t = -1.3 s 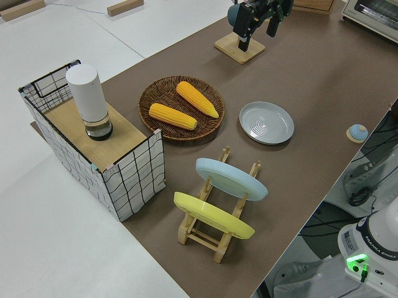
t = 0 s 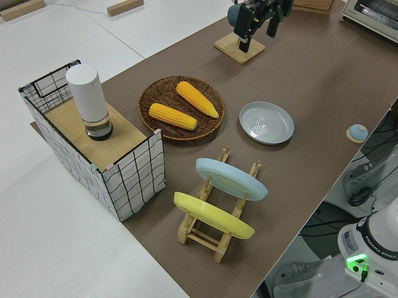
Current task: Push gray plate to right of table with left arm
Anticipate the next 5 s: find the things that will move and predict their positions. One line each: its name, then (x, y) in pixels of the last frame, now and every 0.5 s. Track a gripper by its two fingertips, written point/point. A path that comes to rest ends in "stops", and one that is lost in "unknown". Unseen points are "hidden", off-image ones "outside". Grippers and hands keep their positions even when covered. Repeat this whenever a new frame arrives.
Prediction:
gray plate: (267, 123) (267, 123) (267, 123) (267, 123) (267, 123) (267, 123) (269, 125) (272, 127) (281, 121) (291, 113) (303, 102)
black robot gripper: (244, 52)/(271, 36) (253, 61)/(278, 45) (253, 85)/(277, 69) (252, 112)/(273, 97) (252, 130)/(271, 115) (252, 147)/(270, 133) (254, 148)/(265, 139) (256, 145)/(260, 141) (266, 138)/(269, 135) (278, 129)/(280, 126) (292, 118)/(295, 115)

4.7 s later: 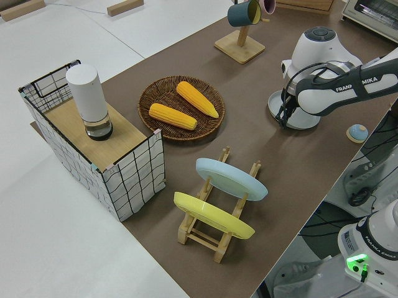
gray plate: (294, 110) (308, 98) (321, 86) (324, 80) (328, 74) (329, 72) stops
black robot gripper: (282, 126)/(284, 123) (298, 114)/(300, 111) (313, 101)/(316, 98) (318, 95)/(321, 92) (323, 90)/(325, 86) (324, 89)/(329, 83) (324, 90)/(333, 79) (324, 88)/(335, 75) (316, 82)/(328, 68) (305, 74)/(317, 58) (285, 72)/(300, 56)

